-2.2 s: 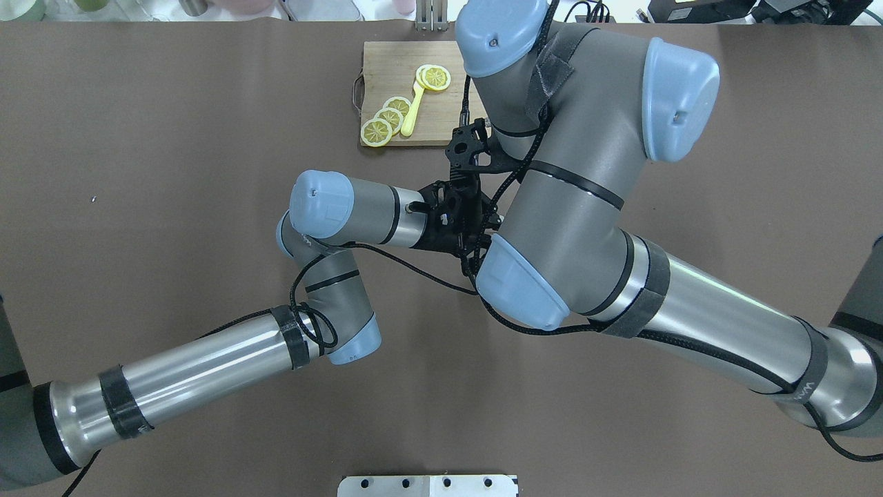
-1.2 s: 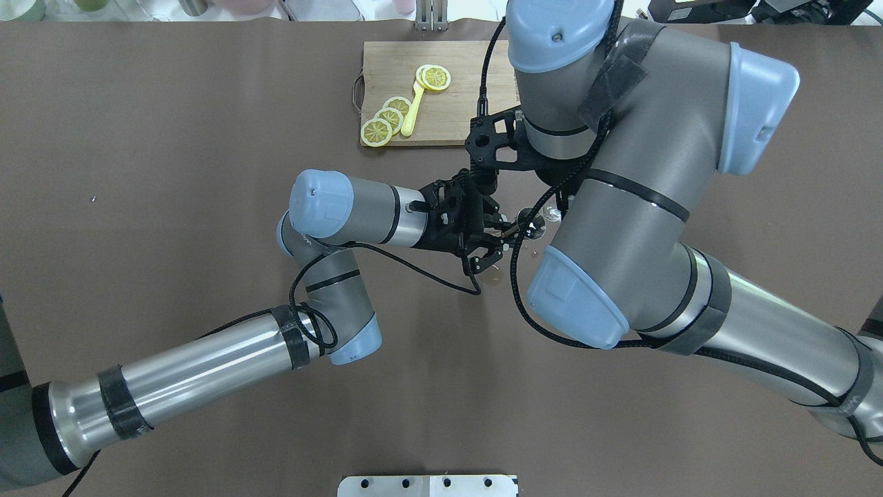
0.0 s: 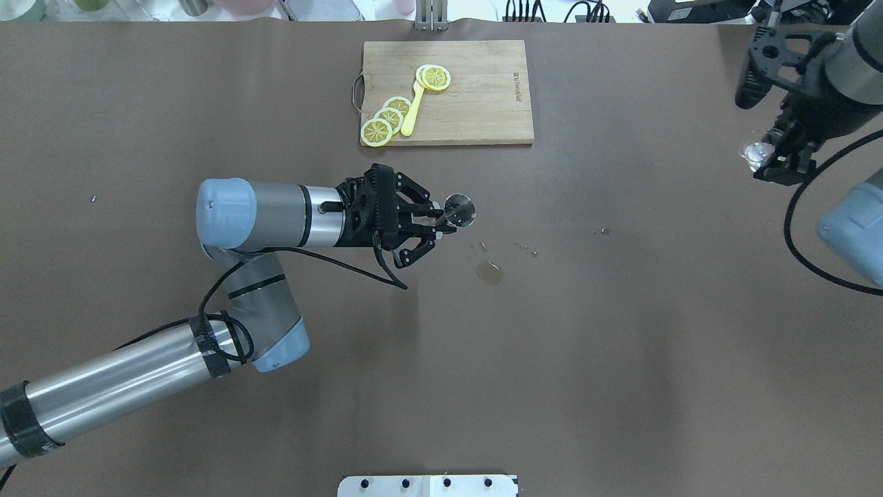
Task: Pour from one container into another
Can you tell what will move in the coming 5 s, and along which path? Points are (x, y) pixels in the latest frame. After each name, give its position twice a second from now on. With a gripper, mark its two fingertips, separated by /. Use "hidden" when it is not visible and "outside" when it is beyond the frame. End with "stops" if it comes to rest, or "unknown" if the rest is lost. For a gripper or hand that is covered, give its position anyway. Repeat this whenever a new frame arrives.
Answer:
steel jigger: (458, 214) (404, 195) (328, 188) (255, 191) (196, 196) (139, 200) (132, 207) (128, 213) (126, 220) stops
small clear glass: (757, 153) (818, 169) (846, 172) (848, 177) (835, 187) (823, 198) (804, 205) (793, 209) stops
robot's left gripper: (455, 217)/(457, 230) (407, 198)/(410, 210) (330, 186)/(337, 197) (242, 189)/(253, 197) (180, 190)/(193, 195) (146, 195)/(159, 198) (137, 202)/(150, 204) (133, 209)/(146, 210) (131, 217)/(143, 217) (126, 218)/(138, 218) (122, 216)/(134, 216)
robot's right gripper: (756, 179)/(762, 149) (815, 196)/(826, 168) (842, 191)/(855, 167) (836, 187)/(851, 165) (829, 202)/(841, 181) (811, 209)/(822, 188) (791, 217)/(803, 197) (779, 217)/(790, 197) (778, 218)/(788, 198) stops

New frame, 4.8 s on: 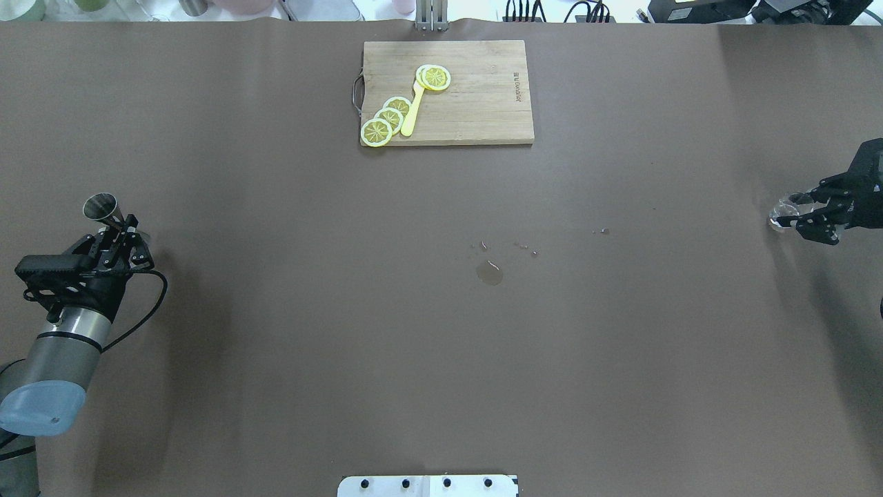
robot's left gripper: (123, 217)/(135, 217) (120, 214)/(132, 214) (120, 215)/(132, 215) (128, 219)/(140, 219) (130, 219)/(143, 219) (132, 219)/(144, 219) (125, 221)/(151, 221) (110, 226)/(163, 225) (108, 221)/(162, 222) (83, 218)/(140, 220) (86, 206)/(144, 212)
robot's right gripper: (777, 223)/(787, 203) (780, 234)/(798, 199) (783, 242)/(801, 208) (817, 253)/(836, 221) (853, 264)/(875, 241) (865, 262)/outside outside outside outside outside outside

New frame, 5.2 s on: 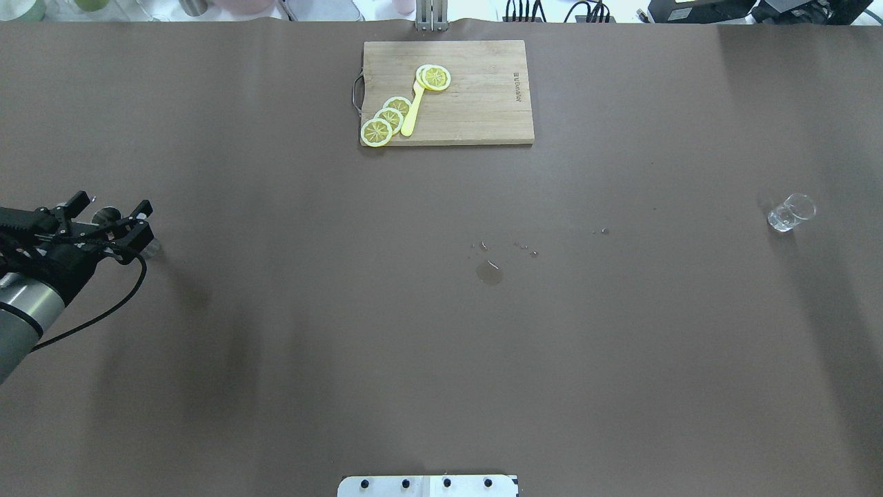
robot's left gripper: (91, 194)/(149, 203) (100, 178)/(157, 195) (102, 145)/(154, 171) (100, 136)/(148, 162) (58, 110)/(109, 142) (33, 99)/(87, 131) outside/(27, 143) outside outside outside outside

